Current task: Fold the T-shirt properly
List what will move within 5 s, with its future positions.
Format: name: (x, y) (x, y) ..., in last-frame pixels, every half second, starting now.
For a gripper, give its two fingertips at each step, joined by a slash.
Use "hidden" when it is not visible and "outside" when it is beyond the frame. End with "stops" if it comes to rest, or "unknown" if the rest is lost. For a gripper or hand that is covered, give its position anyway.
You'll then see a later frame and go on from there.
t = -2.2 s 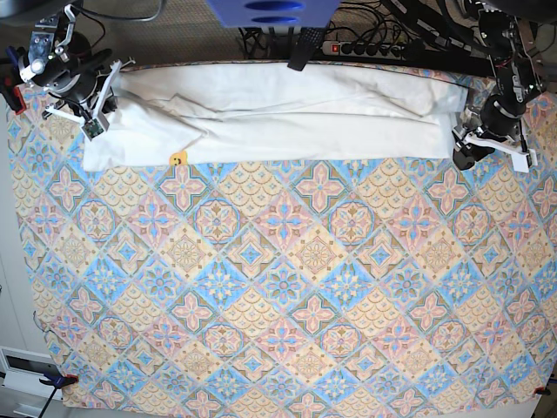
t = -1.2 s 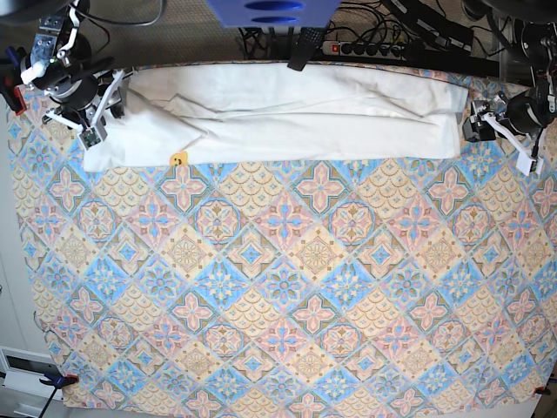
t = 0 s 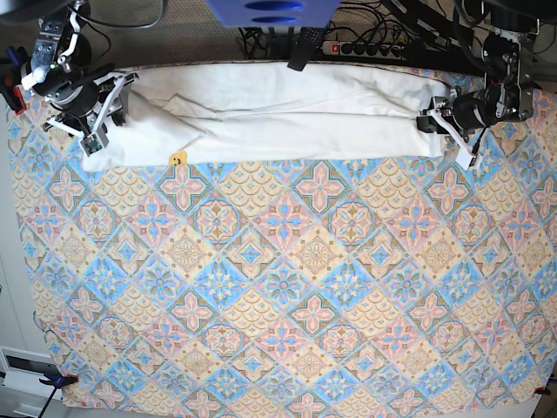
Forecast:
white T-shirt: (272, 114) (281, 118) (290, 122) (295, 125) (292, 125) (292, 125) (292, 125) (292, 125) (292, 125) (292, 125) (286, 131)
robot's left gripper: (426, 122)/(417, 121) (488, 159)/(482, 160) (456, 161)/(452, 160) (392, 147)/(388, 147) (377, 149)/(372, 148) (397, 159)/(376, 153) (445, 155)/(426, 151) (443, 150)/(425, 147) stops
robot's right gripper: (120, 112)/(105, 119) (119, 112)/(105, 119) (119, 114)/(104, 121) (119, 114)/(104, 121) (119, 114)/(104, 121) (118, 114)/(103, 121) (135, 106)/(121, 113) (152, 122)/(128, 131) (179, 121)/(157, 128) (197, 103)/(176, 107) (205, 101)/(199, 102)

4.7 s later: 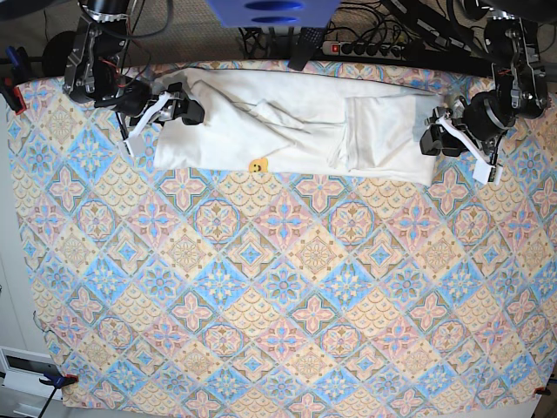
white T-shirt: (292, 125) (278, 137) (232, 147) (251, 147) (279, 144) stops
robot's left gripper: (439, 148)/(421, 146) (441, 150)/(423, 147) (441, 150)/(423, 147) (436, 148)/(417, 146) (437, 143)/(418, 140) (379, 139)/(371, 138) (346, 164)/(338, 162) (342, 163)/(335, 161) (364, 162)/(357, 161) (396, 162)/(388, 161) (345, 121)/(337, 118)
robot's right gripper: (203, 105)/(183, 108) (175, 134)/(172, 134) (122, 151)/(120, 151) (174, 153)/(170, 154) (254, 145)/(251, 148) (278, 124)/(276, 128) (289, 134)/(287, 138) (289, 139)/(281, 158) (261, 160)/(250, 179) (249, 144)/(244, 154) (289, 162)/(284, 172)

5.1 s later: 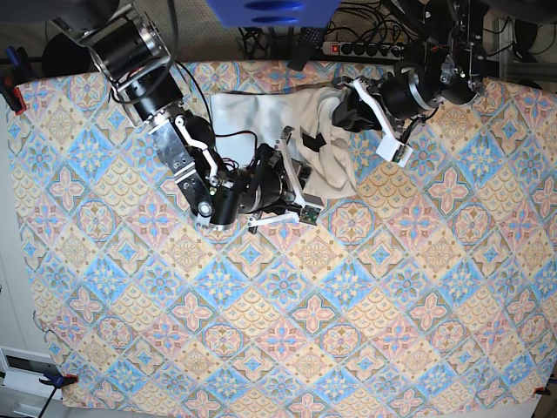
robot's left gripper: (344, 120)/(336, 116) (357, 120)/(348, 116) (370, 114)/(342, 101) (363, 110)/(332, 93) (357, 116)/(327, 101) (334, 109)/(320, 102) (330, 116)/(328, 115) (353, 143)/(352, 143) (348, 135)/(330, 128) (337, 143)/(308, 134) (309, 135)/(295, 131)
robot's right gripper: (293, 164)/(289, 174) (329, 178)/(325, 187) (327, 182)/(319, 200) (324, 176)/(315, 193) (320, 176)/(311, 194) (309, 189)/(300, 206) (307, 193)/(297, 209) (302, 193)/(292, 210) (296, 195)/(286, 212) stops

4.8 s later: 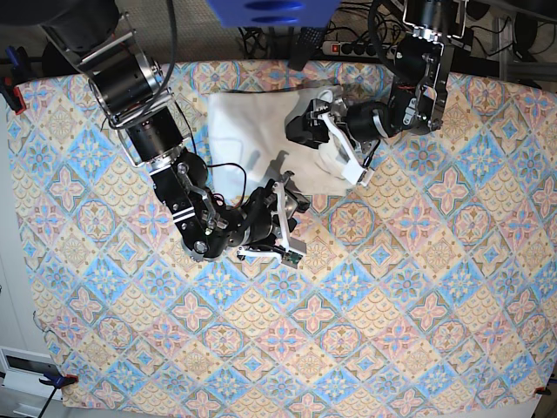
white T-shirt: (282, 143) (285, 147) (289, 147) (290, 144) (290, 144) (290, 144) (289, 145) (287, 148) (279, 161) (257, 181) (254, 188)
robot's left gripper: (316, 137)/(291, 130) (307, 150)/(300, 148) (325, 146)/(319, 144) (347, 152)/(315, 141) (365, 127)/(342, 118) (311, 91)/(309, 90) (318, 104)/(315, 103) (335, 116)/(332, 116) (328, 153)/(325, 152) (300, 203)/(297, 202) (288, 230)/(285, 229)
robot's right gripper: (296, 195)/(286, 212) (295, 195)/(285, 212) (296, 195)/(285, 212) (297, 204)/(287, 221) (300, 181)/(293, 199) (311, 165)/(309, 171) (286, 184)/(283, 189) (246, 206)/(243, 211) (228, 181)/(225, 186) (189, 185)/(186, 190) (185, 189)/(181, 195)

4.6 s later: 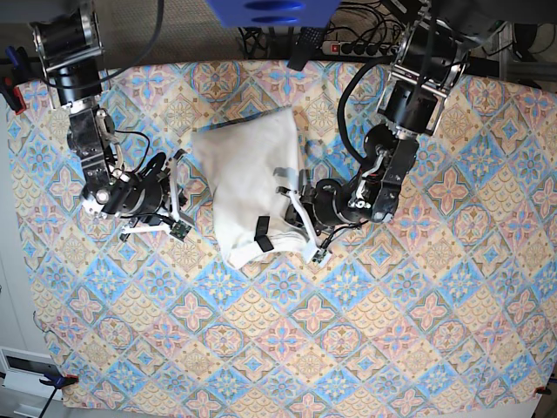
white T-shirt: (253, 185) (254, 189) (255, 192) (255, 193) (224, 203) (195, 212) (174, 216) stops
robot's left gripper: (292, 213)/(289, 211) (309, 242)/(306, 241) (406, 185)/(403, 185) (404, 166)/(401, 165) (405, 167)/(402, 167) (403, 167)/(401, 167) (403, 167)/(400, 167) (402, 162)/(399, 162) (404, 111)/(401, 111) (419, 26)/(418, 26) outside
robot's right gripper: (177, 193)/(173, 198) (193, 179)/(190, 185) (295, 143)/(292, 148) (315, 132)/(314, 134) (259, 163)/(257, 165) (213, 177)/(211, 179) (203, 192)/(200, 194) (185, 173)/(182, 175) (104, 92)/(101, 94) outside outside

